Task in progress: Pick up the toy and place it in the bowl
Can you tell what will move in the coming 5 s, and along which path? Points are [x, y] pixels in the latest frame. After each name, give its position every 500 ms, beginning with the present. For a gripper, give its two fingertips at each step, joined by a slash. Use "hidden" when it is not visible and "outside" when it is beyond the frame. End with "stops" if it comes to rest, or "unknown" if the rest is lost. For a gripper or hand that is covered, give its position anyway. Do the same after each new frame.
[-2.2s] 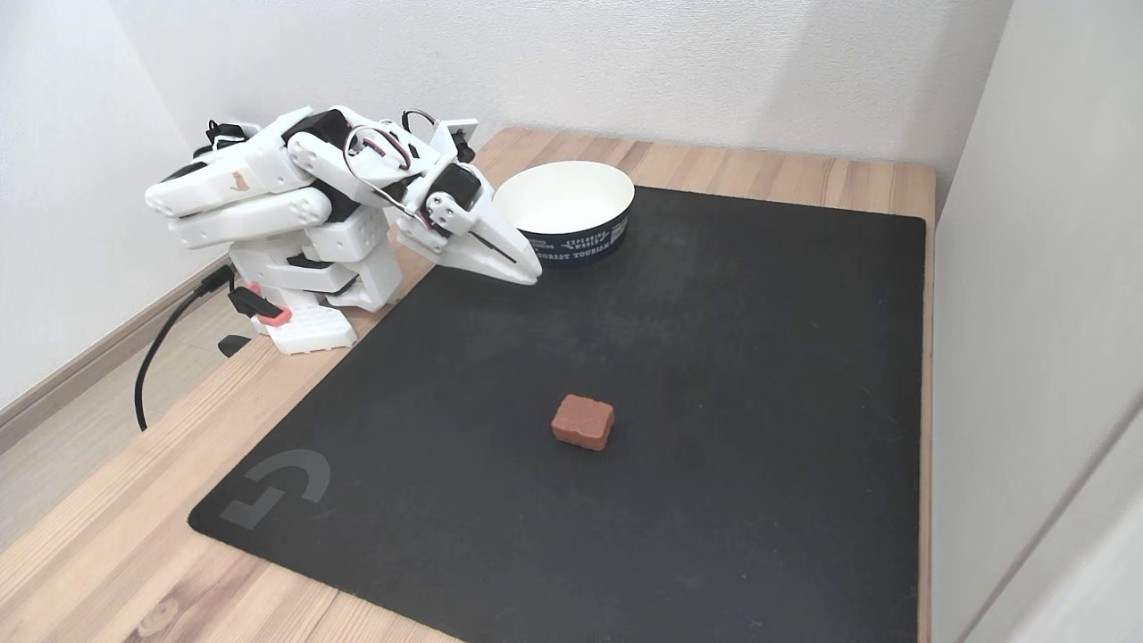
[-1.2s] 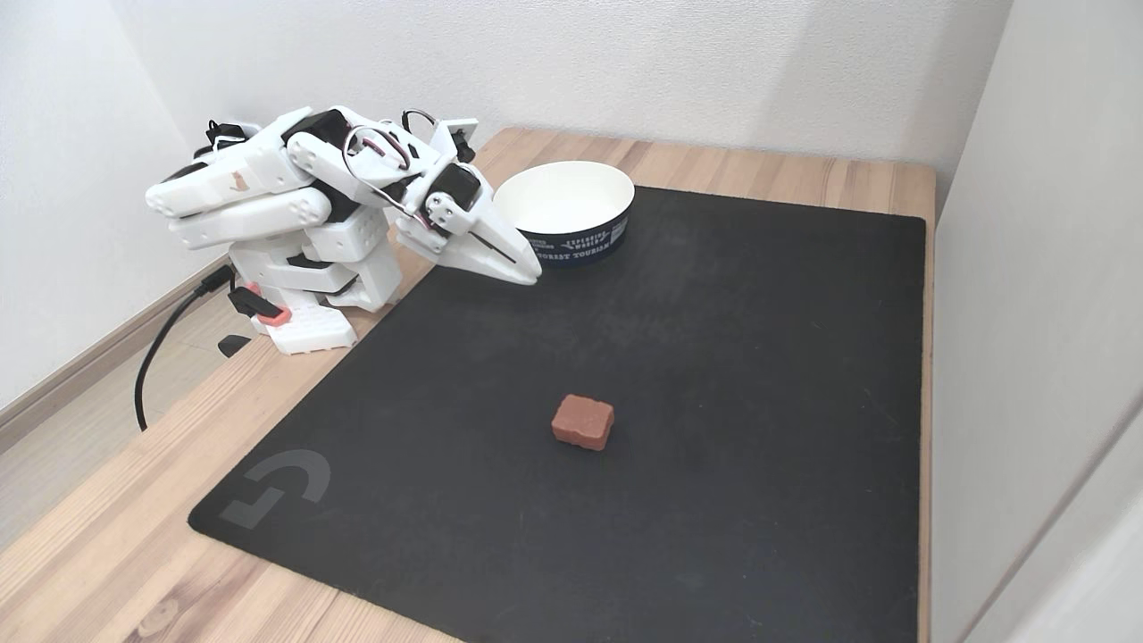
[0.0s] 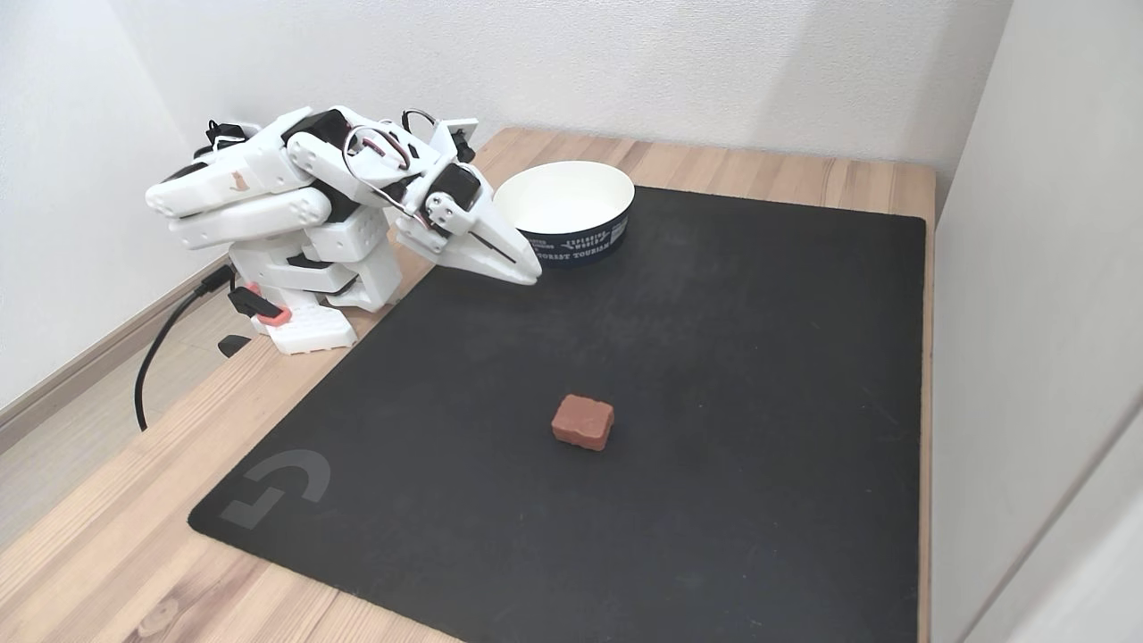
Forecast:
gripper: [536, 283]/[537, 282] [533, 288]/[534, 288] [532, 257]/[532, 257] [568, 200]/[568, 200] [549, 279]/[549, 279] [548, 352]/[548, 352] [568, 389]/[568, 389] [574, 399]/[575, 399] [569, 401]/[570, 401] stops

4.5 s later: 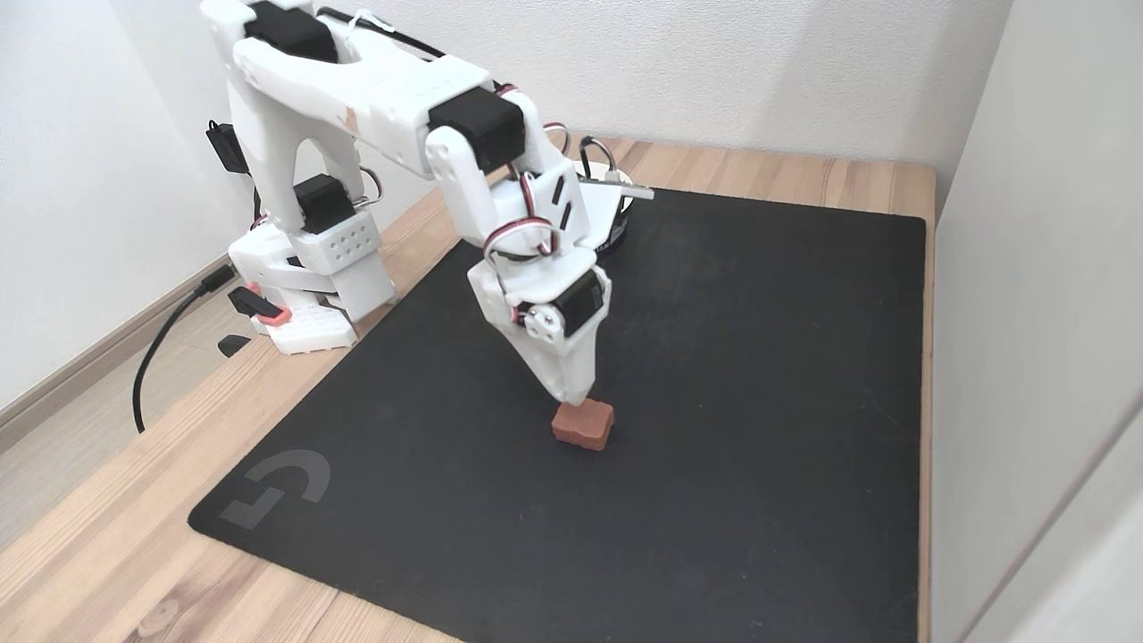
reddish-brown toy block: [582, 422] [582, 422] [582, 422] [582, 422] [582, 422] [582, 422] [582, 422] [582, 422] [582, 423] [606, 352] [628, 209]
gripper: [567, 399]/[567, 399] [565, 402]/[565, 402] [565, 402]/[565, 402] [545, 387]/[592, 403] [544, 385]/[594, 396] [540, 394]/[589, 407] [539, 425]/[586, 443] [540, 431]/[588, 449] [553, 434]/[571, 441] [574, 400]/[593, 405] [630, 200]/[648, 194]

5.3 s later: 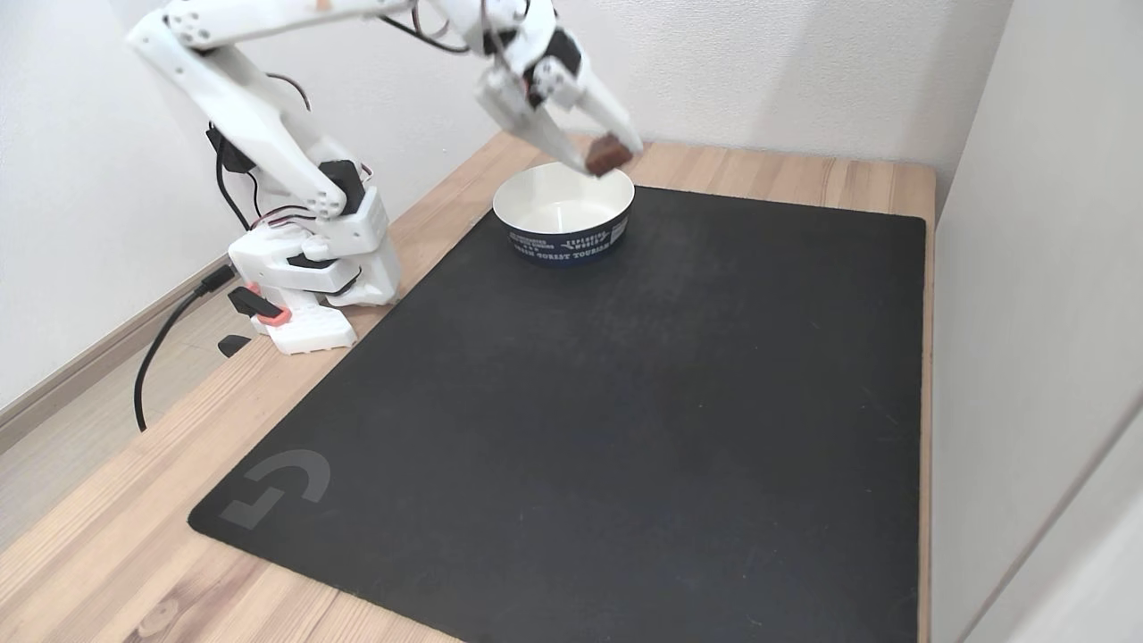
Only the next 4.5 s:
reddish-brown toy block: [609, 155] [587, 167] [565, 179] [557, 193] [571, 210] [579, 220] stops
gripper: [600, 174]/[615, 167] [553, 198]/[565, 191] [548, 204]/[559, 197] [547, 203]/[564, 192] [543, 209]/[566, 195] [581, 146]/[581, 146] [570, 215]/[570, 215] [536, 288]/[536, 288] [523, 303]/[523, 303] [523, 303]/[523, 303]

